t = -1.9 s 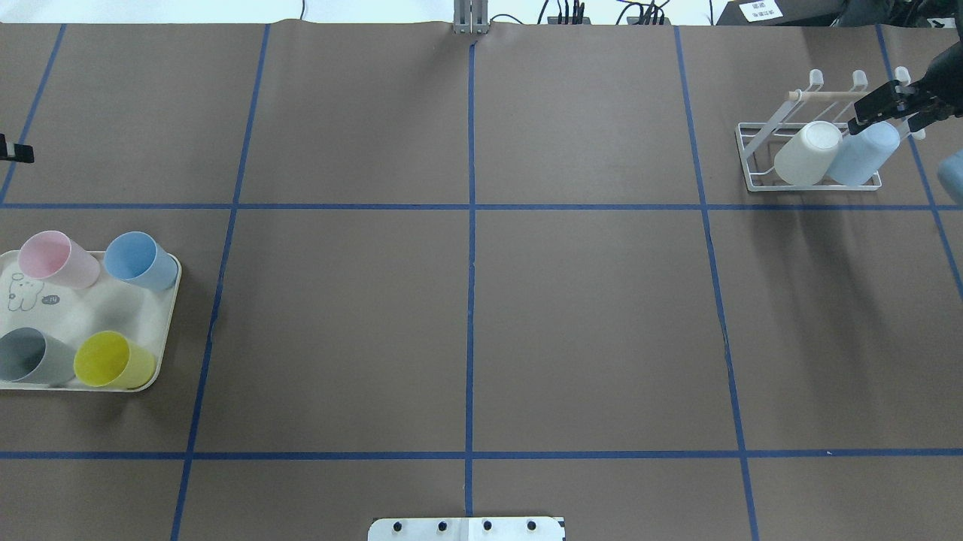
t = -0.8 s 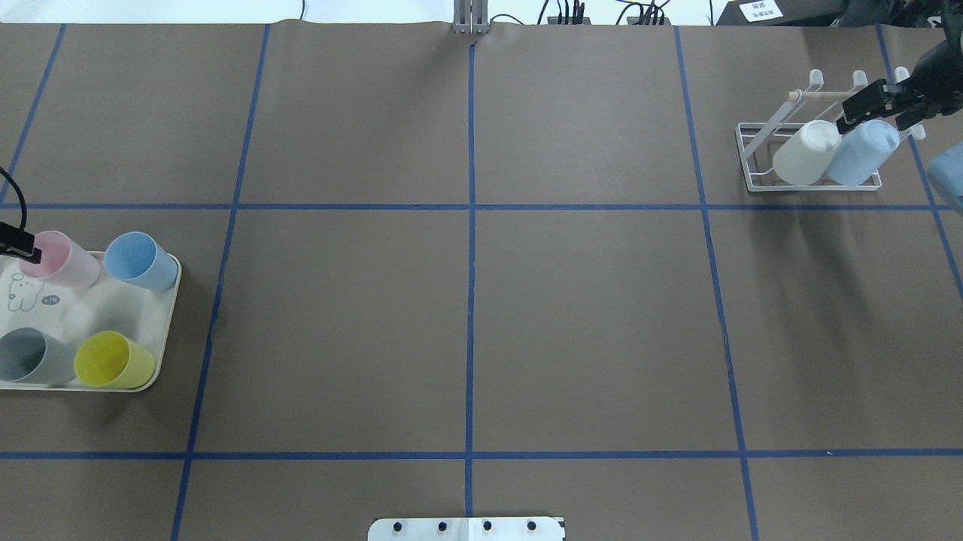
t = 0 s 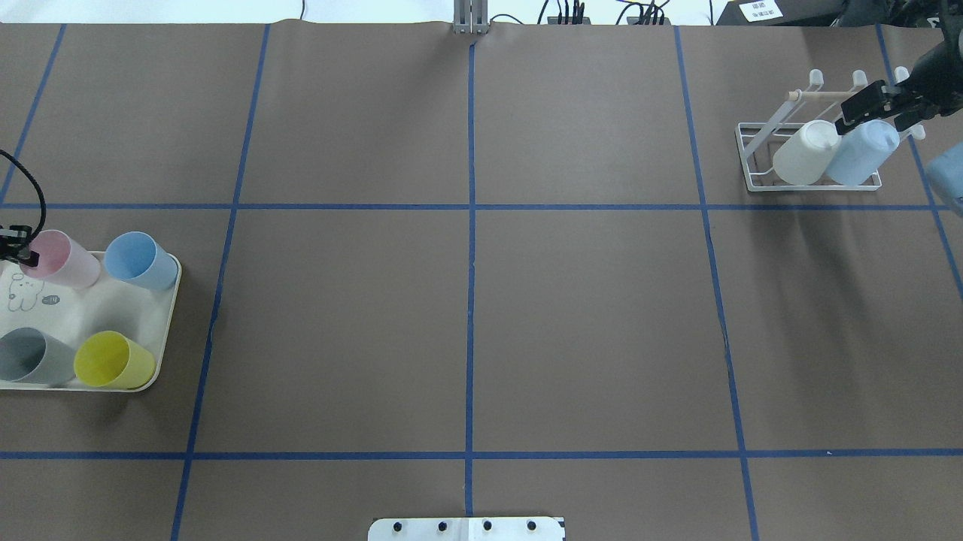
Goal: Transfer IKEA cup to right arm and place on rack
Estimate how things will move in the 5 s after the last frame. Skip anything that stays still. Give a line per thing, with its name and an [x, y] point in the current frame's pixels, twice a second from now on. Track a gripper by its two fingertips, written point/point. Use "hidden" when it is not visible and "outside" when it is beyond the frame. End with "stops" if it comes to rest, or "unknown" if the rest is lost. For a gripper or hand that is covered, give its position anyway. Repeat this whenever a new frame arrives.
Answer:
pink cup: [60, 260] [41, 240] [46, 200] [134, 156] [300, 171] [410, 214] [443, 231] [449, 237] [456, 240] [463, 243] [468, 248]
robot's left gripper: [26, 260]/[39, 260] [6, 236]/[7, 235] [7, 204]/[8, 204] [97, 167]/[98, 165] [266, 186]/[267, 184] [389, 250]/[390, 248] [415, 274]/[415, 271] [430, 281]/[429, 278] [436, 279]/[436, 276] [441, 285]/[441, 282] [443, 289]/[443, 286]
robot's right gripper: [839, 129]/[894, 126] [824, 99]/[880, 93] [777, 72]/[835, 81] [698, 82]/[745, 113] [620, 133]/[650, 175] [579, 186]/[583, 231] [555, 204]/[547, 250] [518, 204]/[505, 254] [508, 223]/[492, 273] stops

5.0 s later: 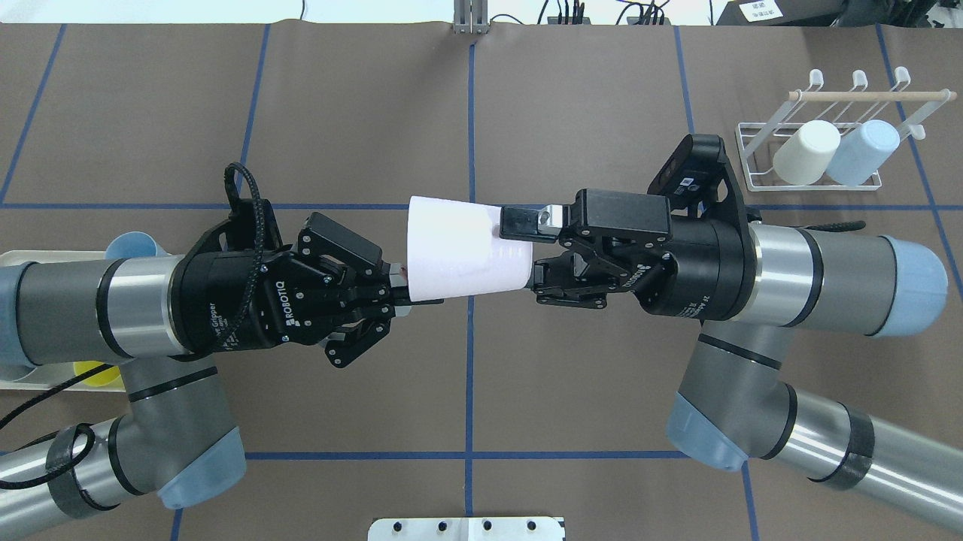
pink cup: [468, 248] [469, 248] [487, 236] [605, 190] [764, 107] [891, 90] [956, 122] [958, 120] [946, 109] [942, 111] [939, 114]
robot's left gripper: [443, 289]/[443, 286] [442, 290]/[442, 285] [408, 280]/[393, 200] [326, 202]/[316, 128] [254, 167]/[271, 111] [239, 166]/[266, 117] [233, 160]/[260, 110] stops
robot's right gripper: [501, 223]/[488, 269] [495, 228]/[486, 264] [527, 209]/[516, 245] [634, 173]/[633, 197] [789, 72]/[803, 95] [924, 66]/[951, 80] outside outside [958, 93]/outside [946, 93]/outside [944, 95]/outside

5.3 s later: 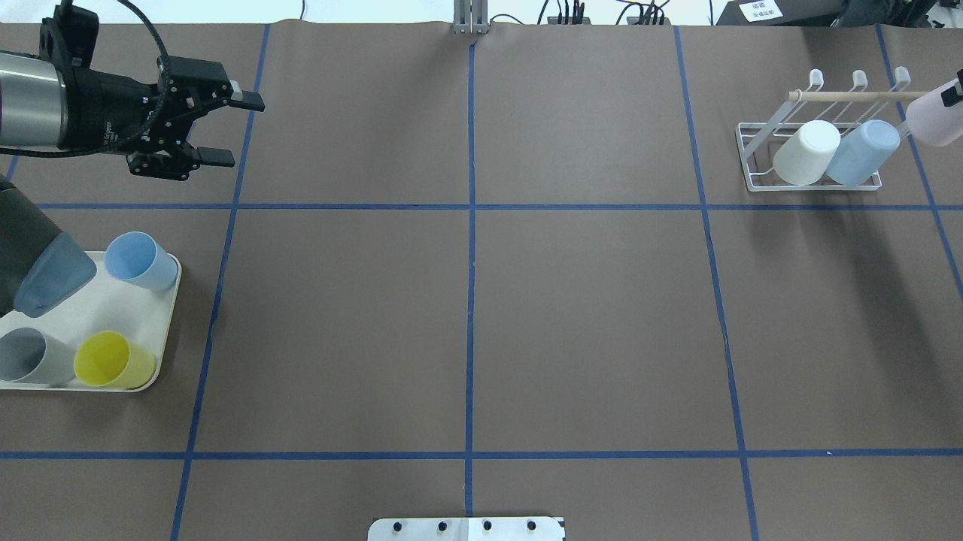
pink cup: [937, 116] [939, 124] [935, 133] [929, 141] [921, 145] [912, 149] stops
robot's left gripper: [234, 156]/[261, 107] [234, 156]/[261, 106] [234, 156]/[261, 106] [234, 156]/[261, 106] [234, 156]/[261, 106] [219, 148]/[248, 102] [135, 172]/[176, 153] [15, 214]/[71, 217] outside outside outside/[12, 362]
robot's right gripper: [945, 100]/outside [947, 107]/outside [937, 121]/outside [928, 132]/outside [913, 138]/[950, 135] [903, 136]/[954, 131] [891, 119]/[943, 113] [887, 110]/[939, 105] [875, 104]/[927, 98] [863, 105]/[915, 100] [859, 107]/[911, 102]

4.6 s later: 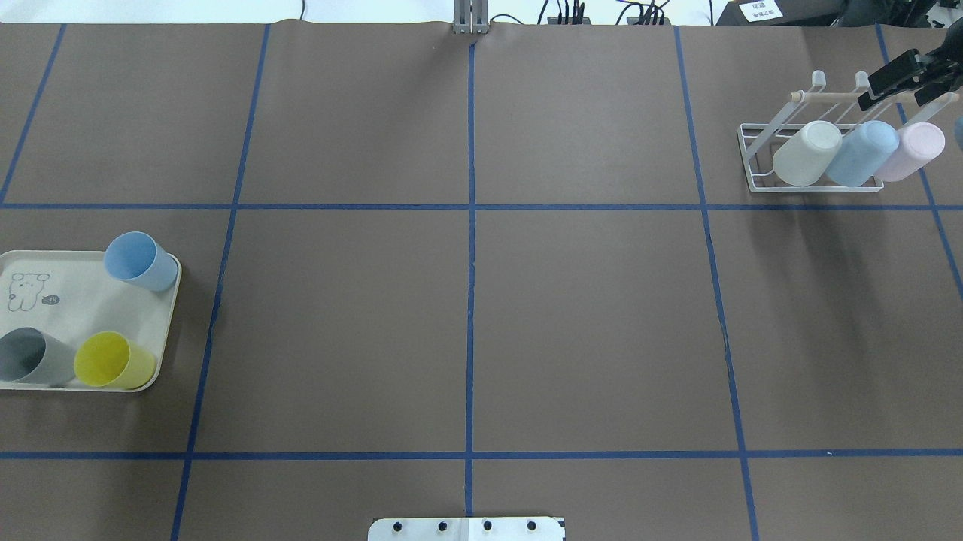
grey cup: [35, 358] [35, 358] [33, 343] [28, 300] [23, 257] [102, 163] [267, 142] [366, 150] [408, 160] [436, 171] [444, 182]
robot's left gripper: outside outside/[15, 364] [13, 365]/[28, 368] [6, 356]/[8, 357] outside [84, 175]/[87, 173] [264, 169]/[267, 166] [380, 190]/[382, 186] [426, 193]/[425, 187] [458, 212]/[456, 206] [461, 224]/[460, 218]
robot's right gripper: [862, 105]/[914, 101] [859, 107]/[911, 102] [858, 105]/[910, 100] [845, 97]/[898, 94] [792, 89]/[847, 92] [700, 80]/[752, 102] [637, 68]/[673, 114] [601, 106]/[623, 154] [571, 141]/[573, 193] [523, 149]/[523, 204] [502, 149]/[502, 206]

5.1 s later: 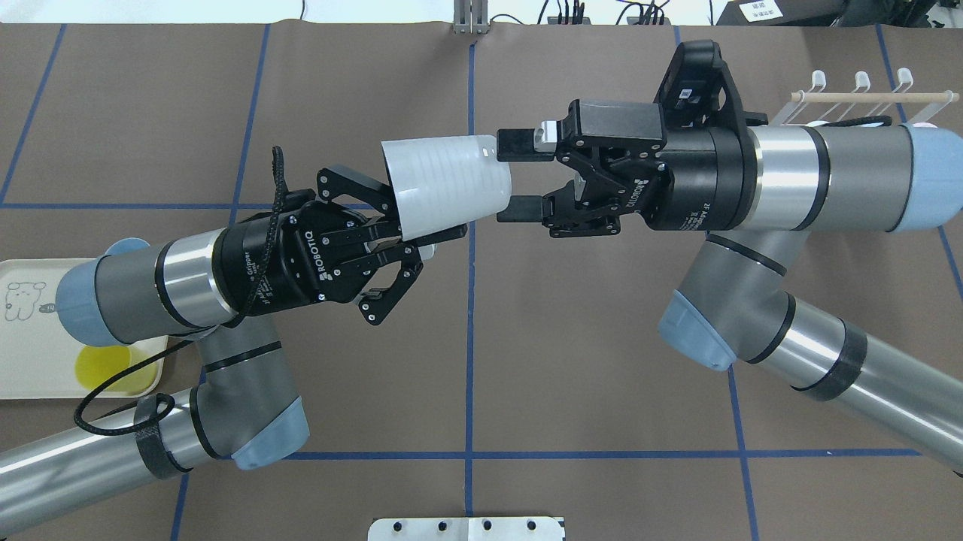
grey cup: [445, 185] [457, 193] [468, 201] [465, 201] [489, 174] [620, 118] [739, 56] [829, 14] [855, 16] [845, 31] [837, 45]
robot's left gripper: [465, 226]/[463, 220] [481, 236]/[480, 230] [487, 244]/[486, 237] [485, 253]/[467, 195] [406, 233]/[367, 143] [331, 168]/[298, 93] [294, 126]/[291, 63] [246, 113]/[271, 69] [227, 109]/[257, 69] stops
robot's right gripper: [496, 148]/[496, 206] [484, 148]/[485, 207] [476, 151]/[477, 201] [471, 157]/[473, 200] [493, 136]/[493, 180] [613, 100]/[622, 125] [738, 11]/[769, 28] outside outside [833, 10]/[873, 15] [818, 27]/[857, 31]

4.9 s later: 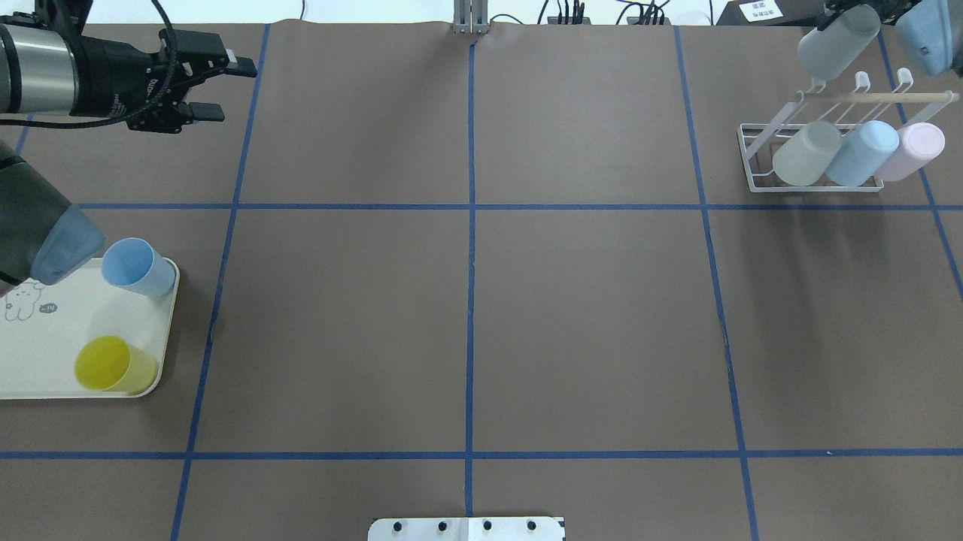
grey cup: [838, 42] [835, 51] [830, 59] [817, 77] [804, 95] stops
yellow cup: [116, 365] [116, 365] [116, 365] [116, 365] [116, 365] [116, 365] [116, 365] [116, 365] [116, 365] [116, 365] [132, 324]
robot's left gripper: [224, 111]/[254, 71] [220, 115]/[250, 75] [218, 116]/[248, 77] [167, 149]/[201, 122] [71, 180]/[118, 176] outside/[54, 252] [58, 344]/[116, 341] [64, 364]/[122, 361] [46, 376]/[101, 373] [83, 373]/[99, 371] [72, 359]/[74, 359]
robot's right gripper: [821, 25]/[860, 29] [816, 32]/[855, 36] [811, 43]/[849, 47] [806, 50]/[845, 53] [800, 47]/[854, 51] [796, 35]/[850, 39] [792, 25]/[847, 33] [791, 25]/[846, 33] [791, 28]/[846, 36] [792, 31]/[847, 40] [781, 25]/[836, 36]

